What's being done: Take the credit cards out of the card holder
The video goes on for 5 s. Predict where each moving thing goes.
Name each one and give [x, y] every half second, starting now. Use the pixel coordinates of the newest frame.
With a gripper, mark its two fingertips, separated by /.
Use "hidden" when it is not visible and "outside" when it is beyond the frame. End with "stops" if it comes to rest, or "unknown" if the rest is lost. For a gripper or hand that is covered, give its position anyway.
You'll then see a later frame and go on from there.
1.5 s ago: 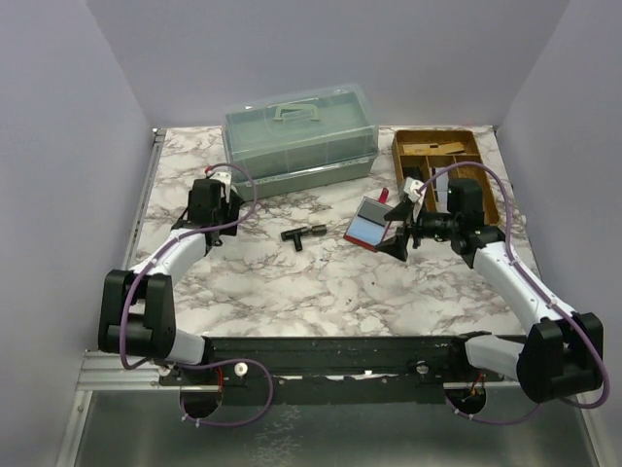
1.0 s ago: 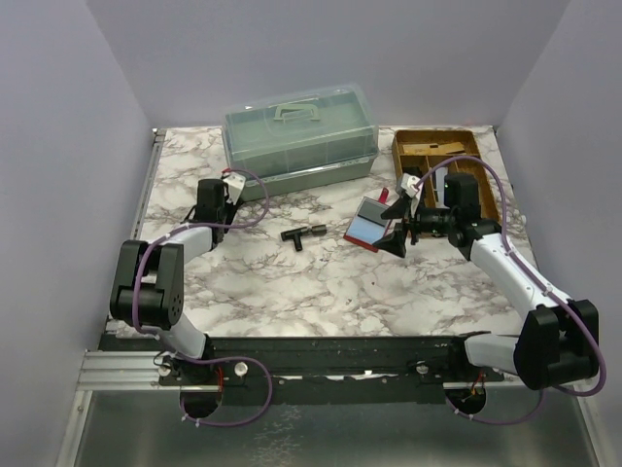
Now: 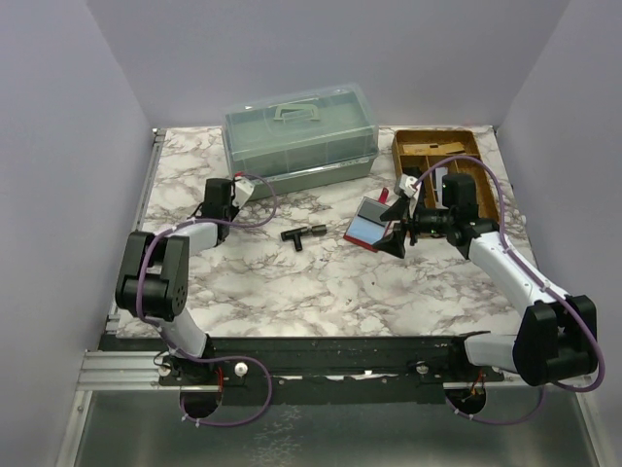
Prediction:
robot's left gripper: [215, 216]/[215, 216] [270, 235]/[270, 235] [322, 297]/[322, 297] [326, 306]/[340, 314] [330, 306]/[350, 312] [300, 293]/[319, 293] [298, 298]/[312, 295] [301, 297]/[314, 294] [311, 297]/[323, 294] [301, 301]/[313, 297] [306, 298]/[318, 295]
robot's right gripper: [373, 245]/[380, 218] [373, 247]/[379, 219] [380, 242]/[387, 215] [385, 240]/[393, 214] [384, 243]/[389, 220] [348, 282]/[347, 259] [333, 307]/[333, 281] [334, 298]/[334, 283] [335, 289]/[335, 287] [338, 293]/[338, 272] [350, 308]/[343, 283]

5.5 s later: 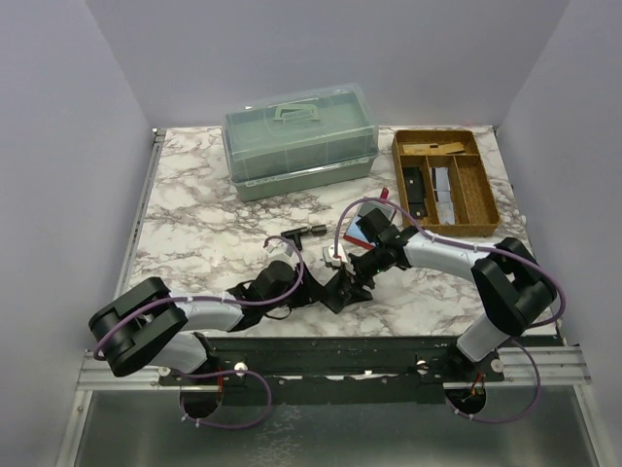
robot's left gripper: [315, 293]/[326, 291] [317, 291]/[328, 289] [319, 289]/[330, 287] [324, 284]/[334, 282] [319, 285]/[329, 282] [299, 296]/[313, 293] [314, 297]/[327, 295] [324, 299]/[328, 298] [327, 298]/[327, 298] [323, 299]/[323, 299] [321, 300]/[321, 300]
robot's right gripper: [343, 304]/[337, 285] [346, 300]/[341, 282] [348, 296]/[345, 287] [346, 292]/[346, 292] [345, 293]/[345, 293] [349, 300]/[345, 283] [349, 301]/[346, 285] [348, 304]/[344, 293] [346, 311]/[341, 296] [344, 308]/[341, 300] [342, 305]/[342, 305]

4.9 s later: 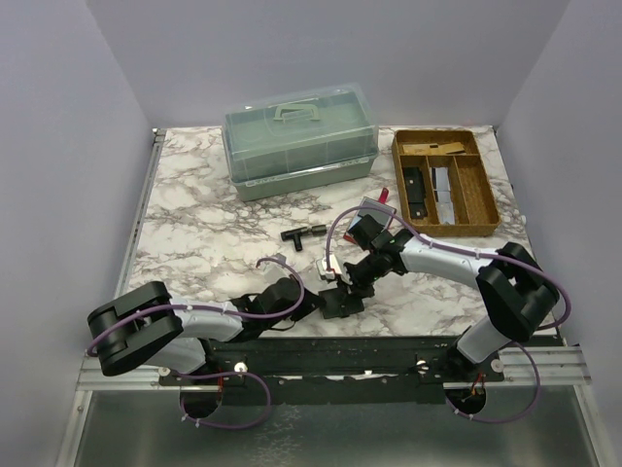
black card holder: [340, 302] [334, 301] [328, 299] [328, 298] [328, 298] [329, 300] [338, 294] [340, 292] [333, 290] [331, 292] [339, 299]
robot's left gripper: [321, 300]/[321, 300] [315, 299]/[315, 299] [298, 299]/[309, 293] [292, 300]/[313, 298] [293, 299]/[314, 305] [299, 294]/[320, 310] [324, 294]/[345, 318] [330, 293]/[348, 307] [320, 285]/[321, 285] [309, 291]/[309, 291] [319, 293]/[319, 293]
robot's right gripper: [342, 304]/[342, 304] [347, 321]/[347, 321] [360, 309]/[358, 301] [347, 312]/[335, 288] [337, 312]/[332, 302] [344, 305]/[344, 305] [356, 293]/[356, 293] [357, 292]/[357, 292] [359, 289]/[359, 289] [361, 291]/[361, 290] [353, 284]/[351, 277]

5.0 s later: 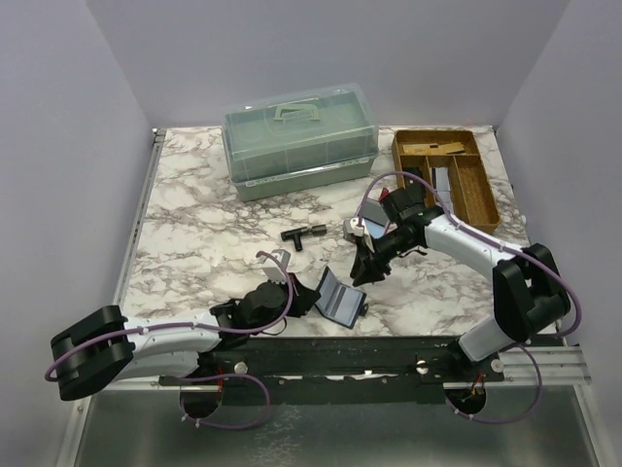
black card holder: [339, 299] [335, 279] [340, 280] [337, 280] [330, 279] [330, 279] [328, 280] [329, 282] [328, 283] [327, 284] [315, 288]
robot's left gripper: [319, 293]/[319, 293] [319, 274]/[319, 274] [325, 282]/[333, 282] [325, 284]/[325, 284] [298, 290]/[309, 287] [292, 281]/[305, 280] [304, 299]/[321, 302] [326, 292]/[344, 298] [323, 280]/[346, 286] [323, 282]/[335, 284] [307, 288]/[316, 286]
robot's right gripper: [352, 284]/[351, 277] [339, 275]/[340, 275] [341, 272]/[341, 272] [345, 265]/[346, 265] [350, 258]/[352, 256] [347, 266]/[349, 264] [334, 266]/[335, 264] [329, 266]/[330, 263] [344, 249]/[346, 246] [347, 248]/[349, 246] [339, 263]/[340, 260]

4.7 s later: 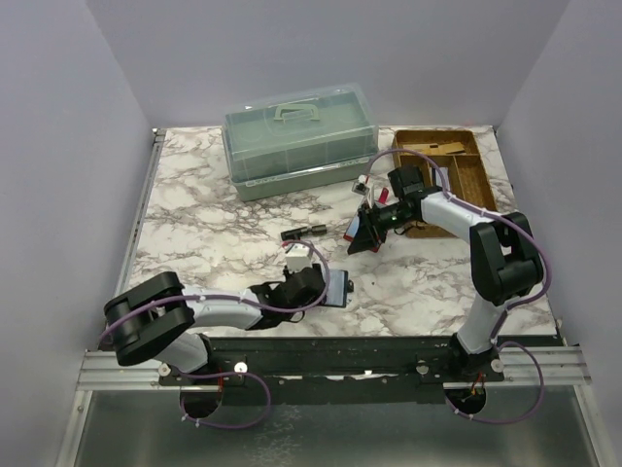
black card holder: [319, 287] [312, 288] [305, 289] stops
robot's left gripper: [314, 286]/[325, 286] [302, 289]/[307, 287] [286, 292]/[294, 286] [269, 281]/[283, 273] [289, 286]/[305, 281] [298, 289]/[310, 285] [295, 291]/[304, 288] [297, 289]/[305, 285] [299, 291]/[304, 289] [295, 291]/[298, 289] [291, 294]/[291, 293]
robot's right gripper: [348, 251]/[350, 248] [330, 282]/[330, 279] [328, 295]/[329, 293] [326, 291]/[327, 288] [326, 291]/[327, 288] [327, 289]/[328, 286] [326, 282]/[326, 281] [319, 283]/[319, 283] stops

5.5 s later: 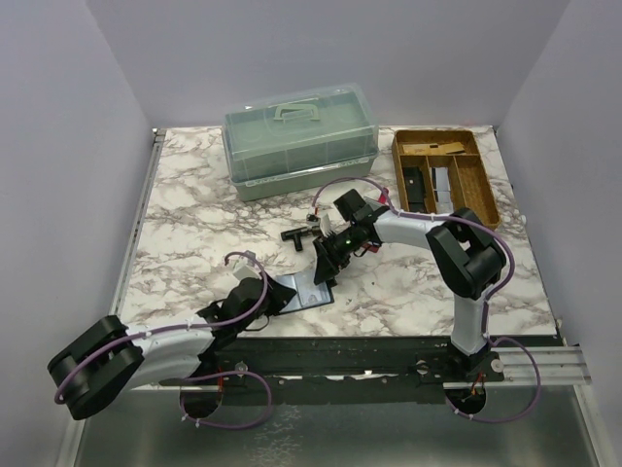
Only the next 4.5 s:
robot's left gripper: [294, 290]/[295, 290] [299, 287]/[299, 287] [302, 285]/[302, 285] [302, 285]/[302, 285] [299, 287]/[300, 286] [295, 287]/[301, 284] [292, 286]/[305, 276] stops
robot's right gripper: [314, 283]/[319, 278] [315, 281]/[321, 277] [317, 277]/[321, 274] [314, 280]/[316, 278] [313, 286]/[314, 284] [312, 289]/[313, 288] [311, 294]/[311, 293] [310, 293]/[311, 292] [308, 291]/[309, 289] [306, 287]/[306, 284]

